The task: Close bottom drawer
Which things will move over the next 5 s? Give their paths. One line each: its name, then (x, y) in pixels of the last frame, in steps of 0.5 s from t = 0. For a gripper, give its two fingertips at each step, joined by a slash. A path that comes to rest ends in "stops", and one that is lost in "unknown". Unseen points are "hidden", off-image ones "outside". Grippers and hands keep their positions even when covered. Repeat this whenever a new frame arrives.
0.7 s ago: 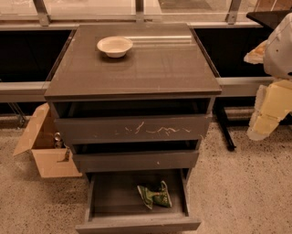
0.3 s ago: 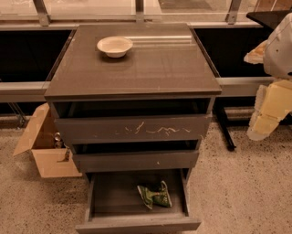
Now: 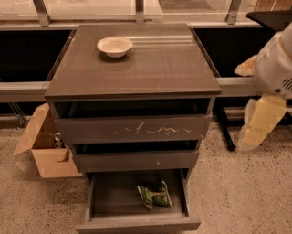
robot gripper with yellow fingers: (235, 71)/(243, 148) (213, 97)/(222, 168) (203, 109)/(214, 178) (197, 120)/(211, 187) (185, 150)/(201, 209) (181, 159)/(196, 216) (175, 168)/(191, 221) (169, 180)/(184, 225) (167, 202)/(174, 228) (167, 215)/(168, 225) (165, 220)/(167, 227)

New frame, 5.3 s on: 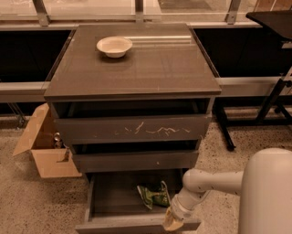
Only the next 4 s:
gray drawer: (138, 203) (138, 203) (138, 203) (138, 201) (138, 193) (137, 184) (137, 178) (137, 175) (137, 171)
green chip bag: (155, 195) (155, 195) (155, 195) (155, 193) (154, 186) (154, 176) (153, 171) (153, 167) (152, 163)
robot gripper with yellow fingers: (165, 224)/(166, 229) (163, 231)/(165, 232) (164, 232)/(167, 232) (165, 228)/(170, 232) (167, 216)/(176, 232) (170, 203)/(180, 232) (171, 197)/(178, 223) (171, 193)/(174, 208) (171, 185)/(176, 205)

